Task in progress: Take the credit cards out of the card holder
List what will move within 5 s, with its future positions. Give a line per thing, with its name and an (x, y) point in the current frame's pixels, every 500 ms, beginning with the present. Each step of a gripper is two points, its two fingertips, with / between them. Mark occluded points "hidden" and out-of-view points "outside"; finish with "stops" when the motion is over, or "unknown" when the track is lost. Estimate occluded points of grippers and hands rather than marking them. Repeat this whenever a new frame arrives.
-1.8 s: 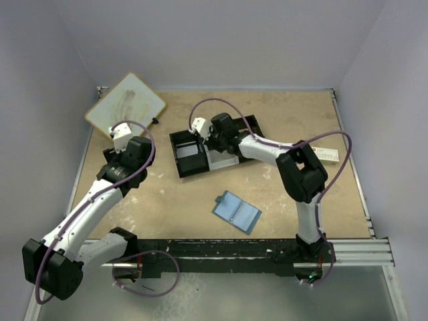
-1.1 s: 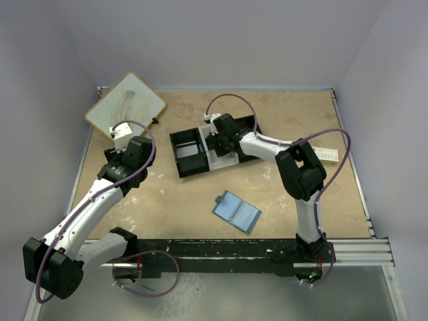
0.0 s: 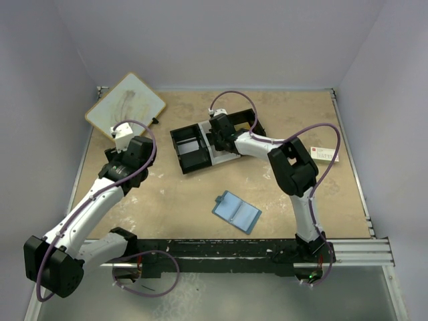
robot's left gripper: (121, 165)/(138, 158) (121, 165)/(138, 158) (122, 165)/(139, 158) (122, 165)/(139, 157) (124, 163)/(141, 156) (166, 174)/(179, 170) (197, 190)/(211, 190) (209, 198)/(221, 200) (215, 204)/(219, 205) stops
robot's right gripper: (218, 144)/(220, 143) (218, 143)/(219, 143) (217, 141)/(219, 141) (216, 135)/(220, 134) (233, 143)/(249, 142) (243, 185)/(254, 187) (243, 205)/(254, 208) (246, 210)/(256, 213) (244, 209)/(251, 212) (247, 211)/(255, 214) (245, 210)/(251, 212)

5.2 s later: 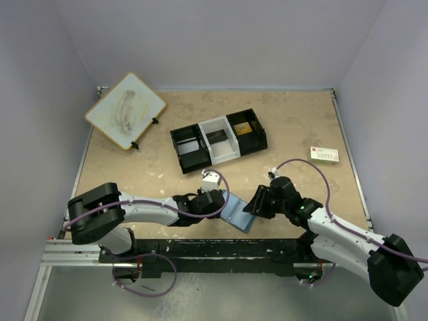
blue card holder: (235, 211) (235, 211) (235, 211) (236, 211) (236, 210) (234, 210) (229, 209) (225, 208) stops
robot's left gripper: (218, 206)/(222, 207) (217, 206)/(222, 207) (217, 206)/(222, 207) (217, 206)/(222, 207) (218, 206)/(223, 207) (217, 206)/(222, 207) (216, 198)/(224, 199) (208, 206)/(214, 206) (196, 201)/(204, 201) (196, 198)/(203, 198) (199, 203)/(206, 203)
robot's right gripper: (243, 209)/(249, 211) (246, 205)/(254, 208) (244, 209)/(251, 211) (241, 207)/(247, 209) (242, 206)/(246, 208) (247, 202)/(255, 204) (236, 207)/(249, 209) (230, 203)/(243, 204) (226, 201)/(242, 203) (222, 204)/(238, 206) (221, 202)/(235, 204)

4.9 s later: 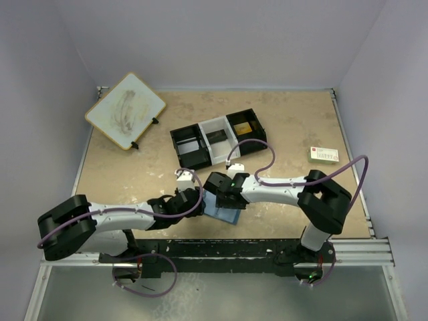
robot's right gripper: (222, 203)/(236, 204) (212, 200)/(224, 201) (204, 199)/(217, 200) (195, 188)/(210, 188) (229, 203)/(245, 206) (228, 204)/(241, 207) (228, 201)/(239, 203) (225, 201)/(238, 203) (226, 202)/(243, 203) (224, 204)/(241, 206) (224, 205)/(240, 207)

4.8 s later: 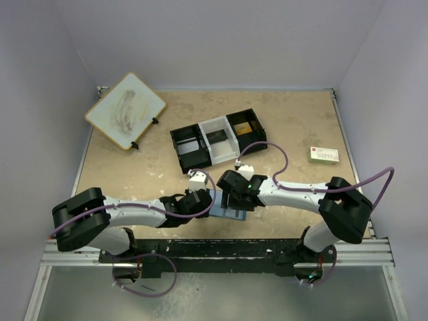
silver credit card: (234, 206) (232, 206) (230, 205) (227, 204) (223, 203) (219, 203) stops
robot's left gripper: (206, 205)/(210, 205) (206, 205)/(210, 205) (204, 204)/(208, 205) (204, 204)/(208, 204) (207, 206)/(211, 206) (202, 202)/(206, 202) (197, 197)/(205, 196) (200, 196)/(210, 195) (205, 196)/(215, 196) (211, 201)/(217, 201) (210, 203)/(215, 202)
robot's right gripper: (224, 205)/(241, 207) (223, 205)/(239, 207) (221, 200)/(234, 206) (219, 196)/(230, 202) (212, 195)/(224, 201) (218, 185)/(227, 189) (230, 188)/(238, 190) (226, 199)/(233, 200) (228, 202)/(238, 204) (228, 200)/(235, 202) (228, 200)/(237, 201)

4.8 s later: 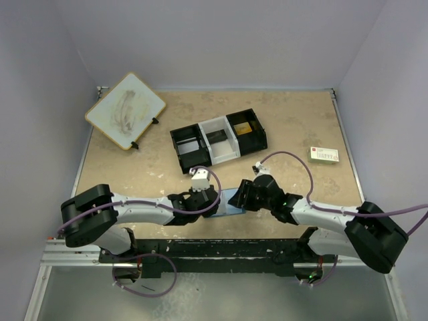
robot's right gripper: (229, 201)/(237, 203) (222, 203)/(229, 203) (222, 205)/(223, 205) (221, 204)/(224, 205) (220, 206)/(220, 206) (223, 207)/(223, 207) (221, 206)/(223, 206) (223, 201)/(223, 201) (226, 200)/(226, 200) (223, 203)/(225, 203) (222, 203)/(222, 203)

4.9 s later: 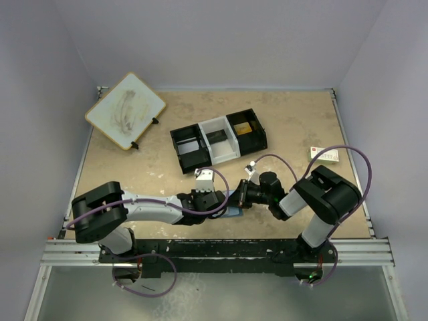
silver credit card: (223, 201) (227, 199) (231, 196) (234, 191) (233, 188) (220, 174) (203, 152) hidden hidden hidden hidden
robot's left gripper: (212, 203)/(212, 203) (211, 203)/(211, 203) (211, 203)/(211, 203) (205, 195)/(214, 196) (161, 165)/(179, 162) (119, 169)/(136, 161) (107, 171)/(124, 159) (107, 171)/(124, 159) (107, 171)/(124, 159) (101, 172)/(118, 159) (100, 173)/(117, 160)
robot's right gripper: (222, 203)/(222, 203) (225, 203)/(225, 203) (232, 198)/(232, 198) (235, 192)/(235, 192) (237, 189)/(237, 189) (222, 175)/(222, 175) (201, 149)/(201, 149) (194, 142)/(194, 142) (190, 141)/(190, 141) (187, 137)/(187, 137) (187, 141)/(187, 141)

